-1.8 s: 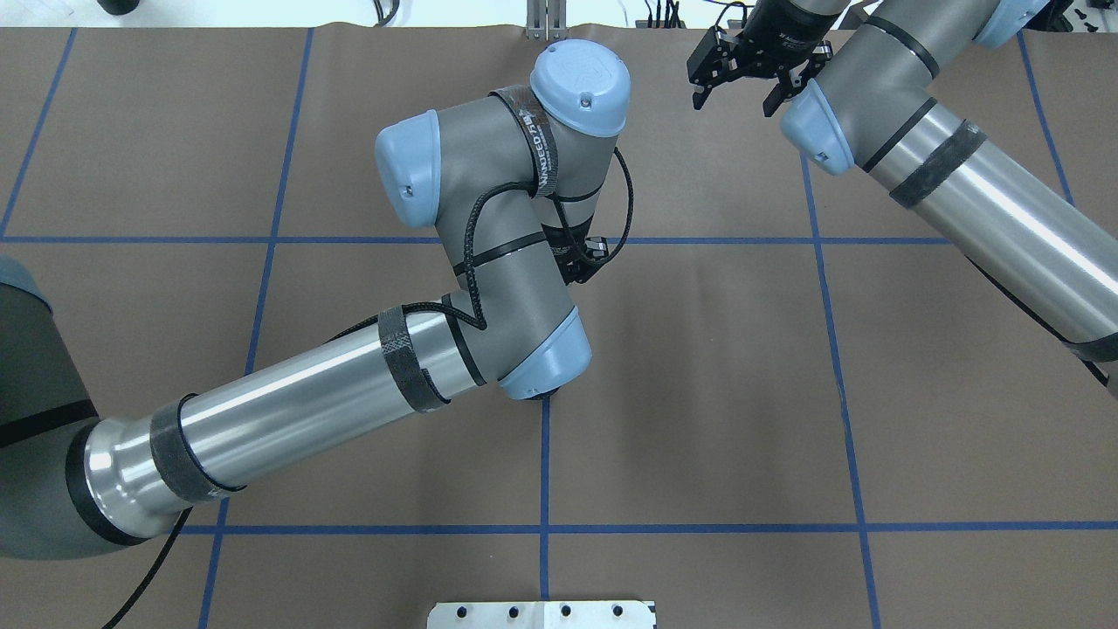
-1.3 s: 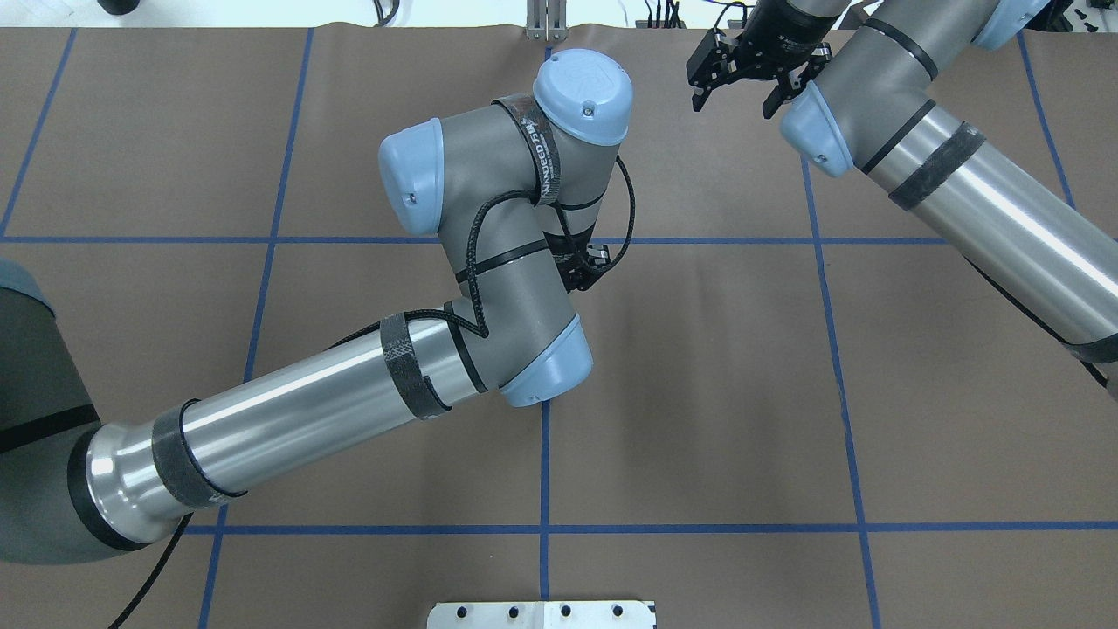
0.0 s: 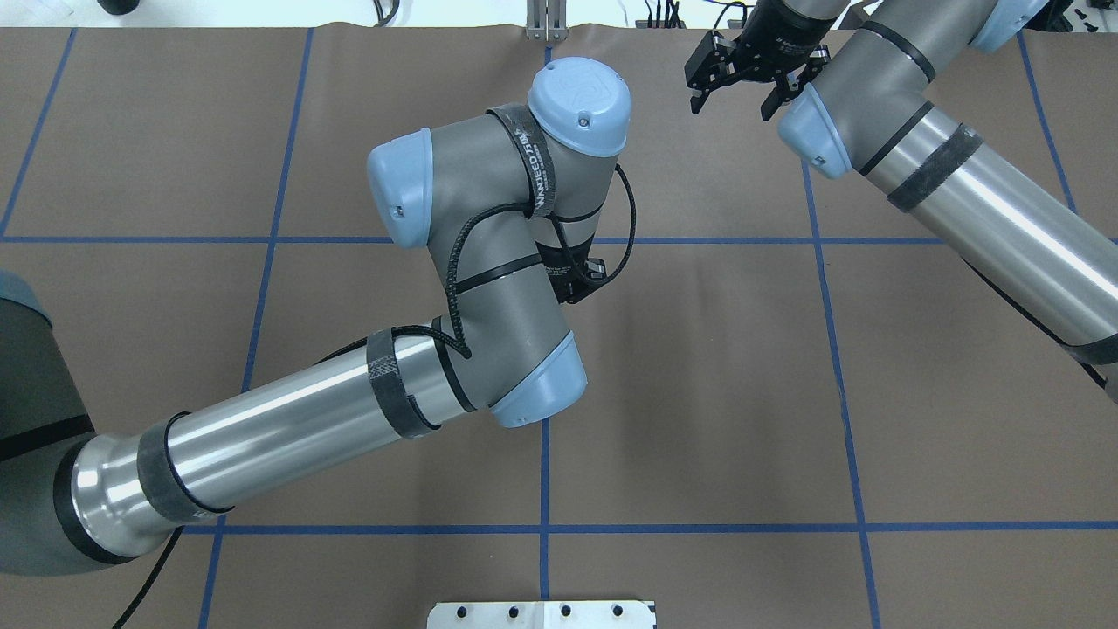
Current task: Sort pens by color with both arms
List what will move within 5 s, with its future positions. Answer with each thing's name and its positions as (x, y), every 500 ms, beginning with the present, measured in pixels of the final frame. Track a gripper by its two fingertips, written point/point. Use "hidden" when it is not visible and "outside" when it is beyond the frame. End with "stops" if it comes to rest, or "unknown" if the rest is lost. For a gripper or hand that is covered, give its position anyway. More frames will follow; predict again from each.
yellow marker pen: hidden hidden hidden (497, 180) (491, 125) (486, 70) (493, 90) (504, 130) (505, 149) (503, 162) (503, 162)
robot's left gripper: (531, 313)/(545, 313) (522, 302)/(537, 301) (500, 230)/(517, 229) (477, 137)/(492, 135) (473, 49)/(487, 46) (458, 16)/(470, 12) (470, 73)/(481, 70) (480, 117)/(491, 113) (475, 122)/(506, 113) (471, 126)/(518, 114) (459, 127)/(517, 121)

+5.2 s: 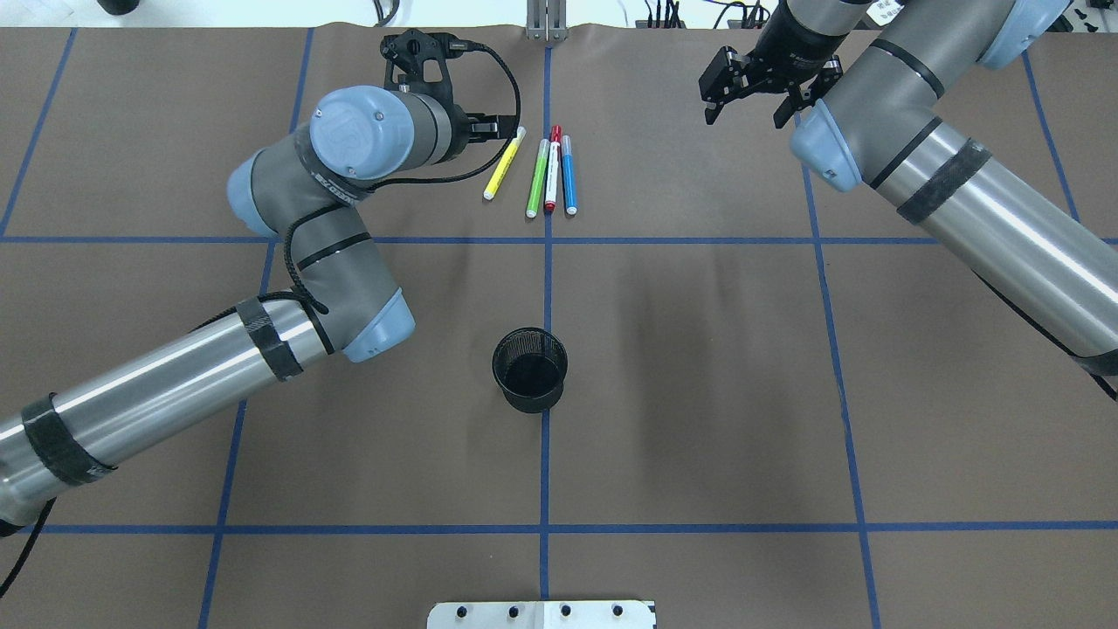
robot's left gripper: (440, 127)/(501, 126) (350, 136)/(415, 148) (191, 105)/(262, 130) outside/(54, 110) outside outside outside outside stops
robot's right gripper: (710, 120)/(773, 123) (734, 118)/(798, 120) (839, 125)/(903, 122) (1016, 147)/(1080, 132) outside outside stops

